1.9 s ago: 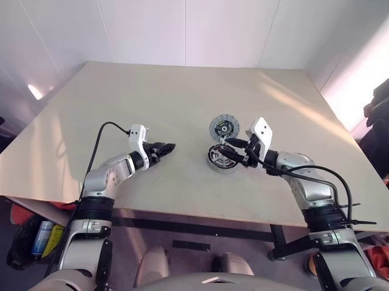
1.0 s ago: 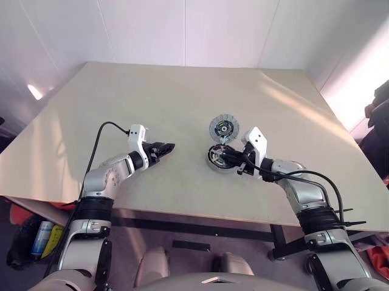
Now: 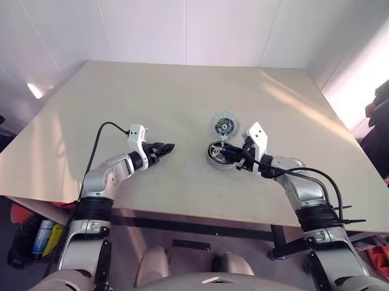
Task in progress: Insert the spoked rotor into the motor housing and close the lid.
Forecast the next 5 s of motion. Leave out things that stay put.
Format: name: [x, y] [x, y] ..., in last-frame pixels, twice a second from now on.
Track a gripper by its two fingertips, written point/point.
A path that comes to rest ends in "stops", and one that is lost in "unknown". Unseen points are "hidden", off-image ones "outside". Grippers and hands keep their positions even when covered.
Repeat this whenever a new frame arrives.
spoked rotor: [221, 152] [222, 153] [222, 153] [221, 152] [218, 149] [218, 147] [219, 144] [220, 142] [221, 142] [222, 142] [222, 148]
round motor housing: [221, 156] [222, 156] [222, 156] [221, 156] [218, 153] [219, 150] [220, 148] [220, 146] [221, 146] [222, 145] [222, 152]
grey hinged lid: [224, 126] [224, 126] [224, 126] [224, 126] [220, 122] [223, 121] [226, 120] [226, 118] [228, 118] [229, 118] [226, 123]
right gripper: [219, 152]/[222, 147] [215, 151]/[229, 136] [214, 159]/[226, 143] [219, 152]/[223, 148] [216, 150]/[220, 144] [217, 147]/[221, 142] [217, 144]/[222, 140] [218, 142]/[223, 138] [219, 142]/[224, 138] [221, 142]/[225, 138] [220, 149]/[224, 145]

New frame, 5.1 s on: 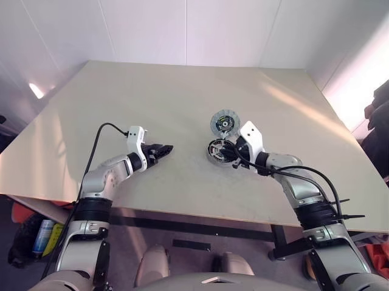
right gripper: [219, 150]/[224, 146] [218, 152]/[223, 146] [216, 150]/[223, 140] [220, 140]/[224, 134] [217, 134]/[219, 131] [219, 131]/[221, 128] [218, 138]/[221, 136] [217, 128]/[219, 125] [219, 135]/[221, 132] [223, 129]/[225, 127] [247, 139]/[248, 137]

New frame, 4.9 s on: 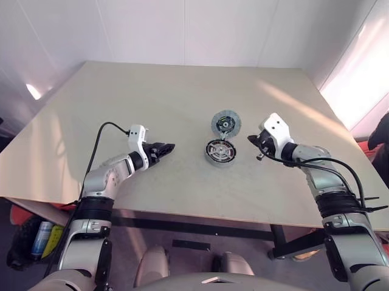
spoked rotor: [221, 151] [221, 151] [221, 151] [219, 150] [212, 149] stops
round motor housing: [221, 153] [221, 153] [221, 153] [219, 153] [212, 152] [211, 152] stops
grey hinged lid: [226, 124] [226, 124] [226, 124] [227, 125] [230, 128] [232, 130] [233, 132] [233, 132] [233, 132] [235, 133] [236, 134]
left gripper: [175, 144]/[173, 147] [175, 145]/[173, 147] [174, 145]/[172, 147] [173, 144]/[171, 146] [170, 143]/[169, 146] [168, 142]/[167, 145] stops
right gripper: [247, 138]/[249, 136] [245, 142]/[247, 141] [241, 149]/[242, 147] [234, 157]/[235, 155] [226, 162]/[227, 159] [226, 166]/[227, 156] [223, 162]/[224, 148] [221, 162]/[220, 148] [219, 163]/[217, 149] [220, 162]/[217, 148] [222, 160]/[218, 148]

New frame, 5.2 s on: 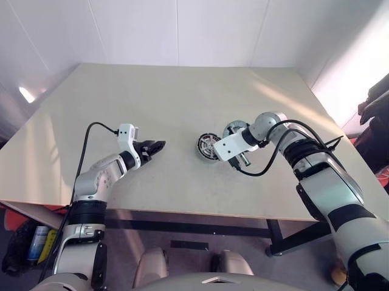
spoked rotor: [211, 146] [210, 149] [207, 152] [201, 150] [192, 156] [192, 157] [192, 157] [191, 157] [191, 157] [190, 157] hidden
round motor housing: [211, 149] [210, 151] [207, 155] [201, 154] [193, 159] stops
grey hinged lid: [237, 135] [237, 137] [242, 154] [235, 154] [221, 155] [221, 155] [221, 155] [221, 155] [210, 148] [196, 151] [191, 158]
right gripper: [222, 159]/[218, 147] [219, 162]/[216, 149] [209, 165]/[210, 149] [200, 164]/[203, 148] [194, 169]/[199, 150] [179, 149]/[182, 125] [237, 138]/[243, 124] [245, 153]/[247, 149] [215, 152]/[217, 150] [193, 152]/[195, 151] [188, 155]/[189, 153]

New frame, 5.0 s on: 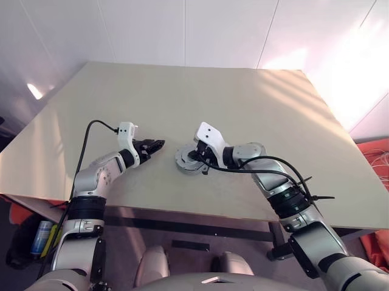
right gripper: [188, 155]/[189, 153] [188, 153]/[190, 152] [187, 144]/[191, 137] [183, 151]/[190, 137] [180, 154]/[190, 136] [180, 157]/[190, 140] [181, 160]/[190, 144] stops

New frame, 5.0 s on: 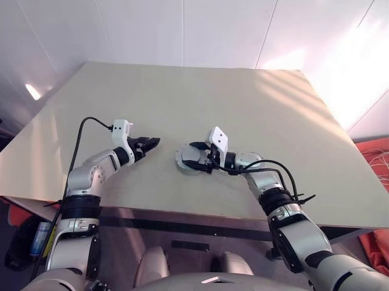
round motor housing: [191, 160] [192, 161] [194, 161] [199, 162] stops
grey hinged lid: [191, 158] [192, 158] [194, 159] [199, 160] stops
left gripper: [160, 138]/[158, 141] [160, 138]/[158, 141] [160, 138]/[159, 141] [160, 138]/[159, 141] [160, 138]/[159, 141] [173, 131]/[171, 134] [192, 125]/[191, 128] [194, 137]/[193, 139] [197, 148]/[196, 151] [197, 153]/[197, 155] [196, 153]/[196, 155]
right gripper: [182, 161]/[189, 144] [184, 162]/[190, 145] [185, 162]/[192, 145] [191, 164]/[196, 147] [190, 164]/[196, 147] [189, 164]/[194, 147] [188, 165]/[195, 147] [188, 165]/[195, 146] [188, 166]/[196, 146] [194, 164]/[201, 146] [205, 159]/[214, 145]

